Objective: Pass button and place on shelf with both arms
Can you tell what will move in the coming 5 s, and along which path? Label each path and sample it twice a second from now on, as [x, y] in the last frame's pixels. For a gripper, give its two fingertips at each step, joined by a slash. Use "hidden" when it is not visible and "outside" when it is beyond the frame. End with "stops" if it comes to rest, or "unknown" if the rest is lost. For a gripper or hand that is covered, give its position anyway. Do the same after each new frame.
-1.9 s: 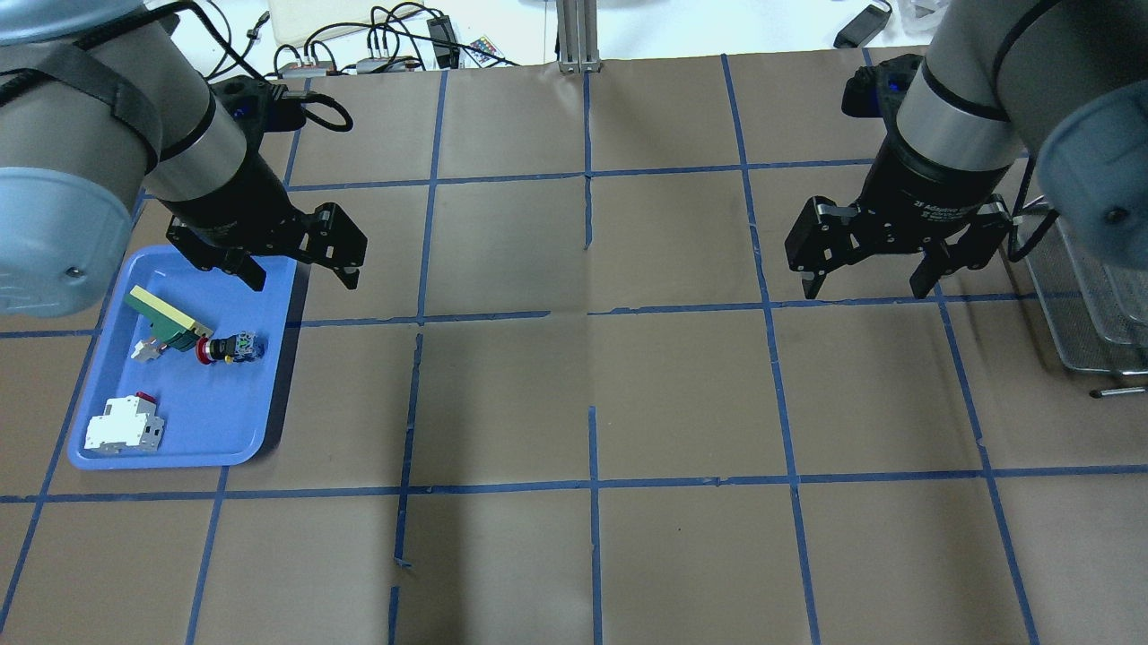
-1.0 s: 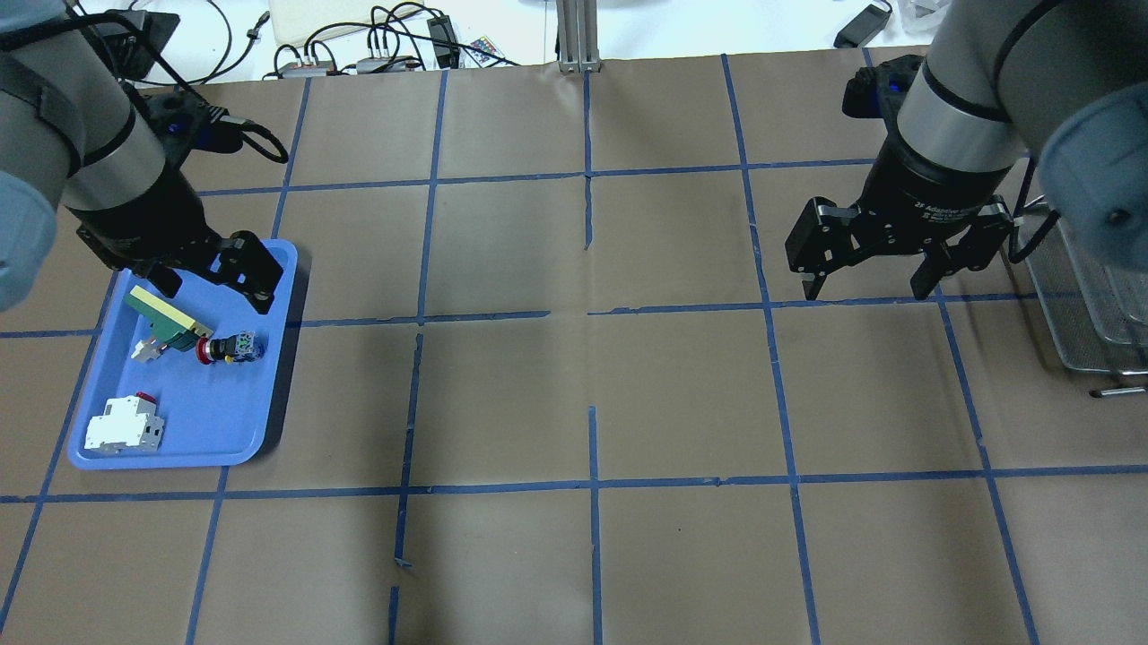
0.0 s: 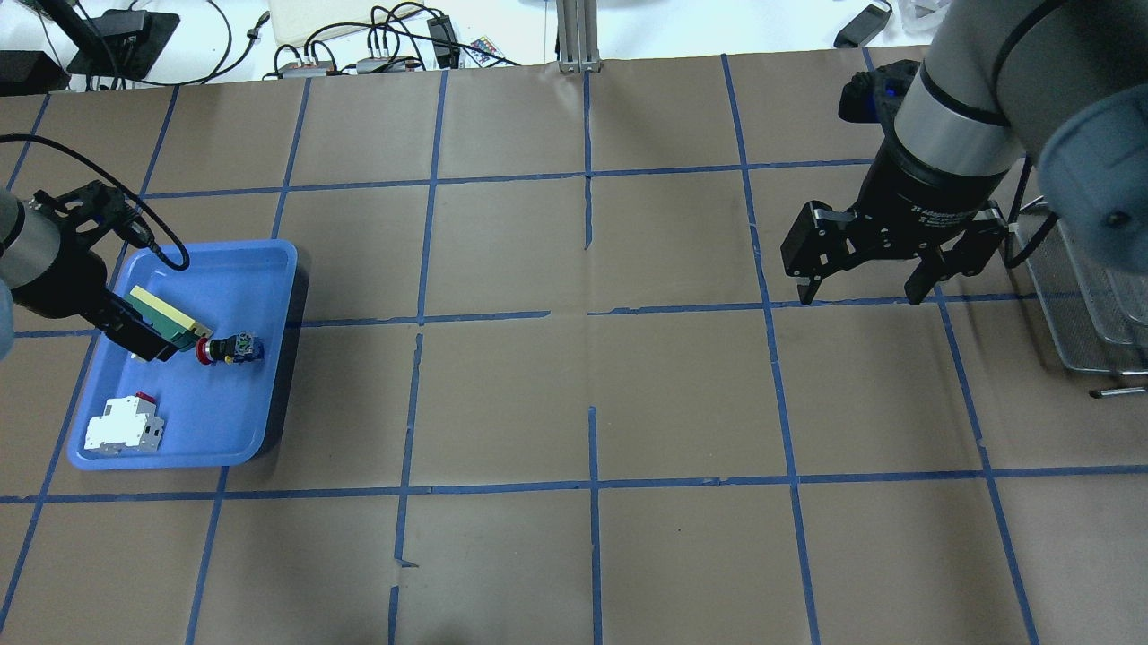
red-capped push button: [230, 349] [230, 349] [230, 349] [230, 349] [230, 349] [230, 349] [225, 345] [293, 283] [408, 234] [501, 222] [582, 228]
robot's left gripper: [123, 311]/[169, 351] [136, 325]/[152, 377] [164, 333]/[165, 390] [200, 323]/[191, 381] [212, 321]/[202, 379] [221, 334]/[213, 379] [221, 338]/[217, 358] [277, 275]/[271, 295] [410, 227]/[406, 249] [490, 210]/[485, 233] [566, 222]/[562, 245]
robot's right gripper: [808, 296]/[907, 297] [808, 298]/[907, 299] [807, 305]/[906, 306] [799, 303]/[897, 305] [785, 300]/[871, 283] [788, 303]/[845, 259] [765, 304]/[800, 254] [767, 291]/[799, 237] [796, 287]/[810, 220] [773, 272]/[775, 199] [757, 256]/[759, 191]

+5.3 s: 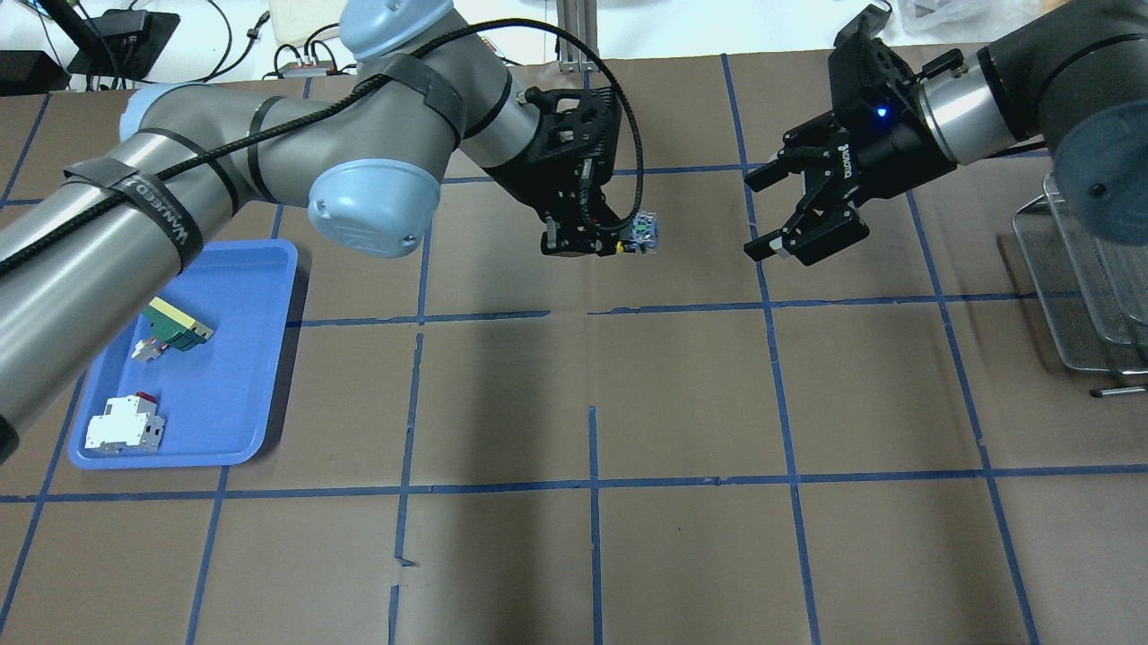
red-capped push button: [622, 233] [688, 233] [725, 226] [728, 222] [731, 218] [734, 215] [736, 213] [741, 213] [815, 213] [946, 211] [1077, 210]
robot's left gripper: [608, 227]/[605, 251] [680, 228]/[678, 254] [707, 224]/[707, 251] [709, 221]/[710, 247] [712, 218]/[715, 244] [715, 216]/[718, 241] [718, 212]/[722, 237] [707, 177]/[722, 244] [600, 163]/[627, 229] [427, 173]/[474, 223] [325, 201]/[386, 238]
robot's right gripper: [749, 251]/[751, 187] [744, 254]/[745, 191] [742, 253]/[744, 189] [744, 250]/[746, 185] [742, 249]/[745, 183] [738, 244]/[740, 190] [735, 237]/[737, 203] [738, 236]/[739, 202] [821, 216]/[824, 185] [990, 194]/[995, 164] [1122, 208]/[1127, 176]

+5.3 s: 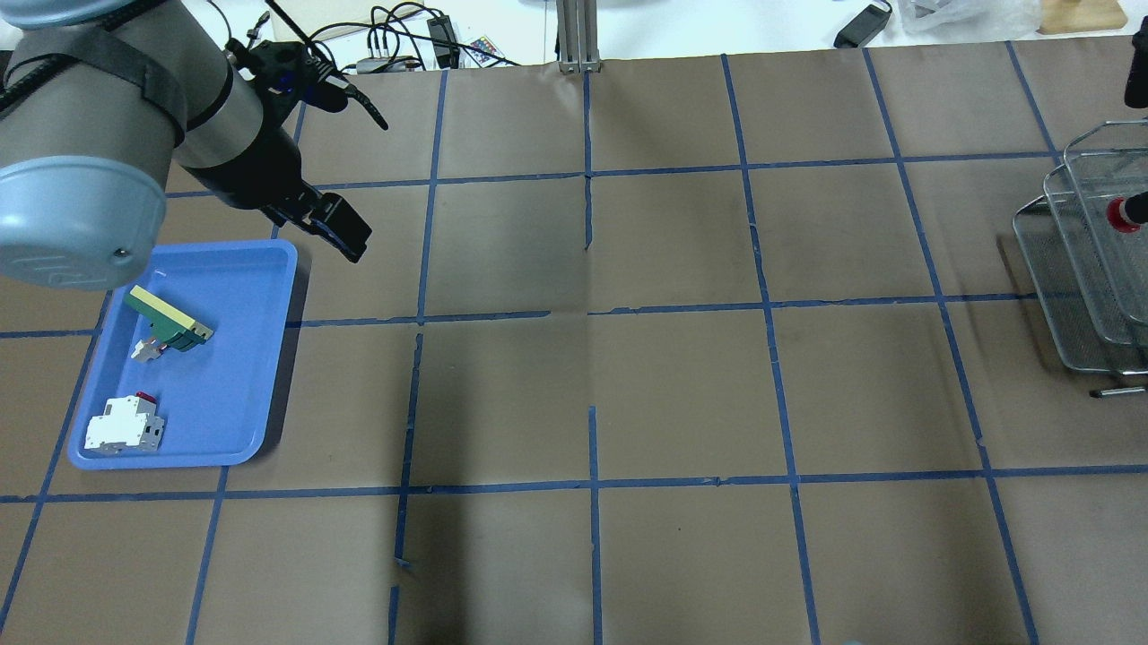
robot's left gripper: [289, 220]/[358, 252] [248, 245]/[330, 258] [253, 284]/[340, 276] [276, 302]/[360, 290] [253, 276]/[341, 265] [236, 276]/[328, 265] [228, 253]/[321, 242] stops
robot's right gripper: outside outside outside outside outside [1087, 233]/outside [846, 227]/[943, 212] [794, 282]/[898, 281] [841, 301]/[949, 310] [840, 307]/[947, 318] [828, 313]/[934, 323]

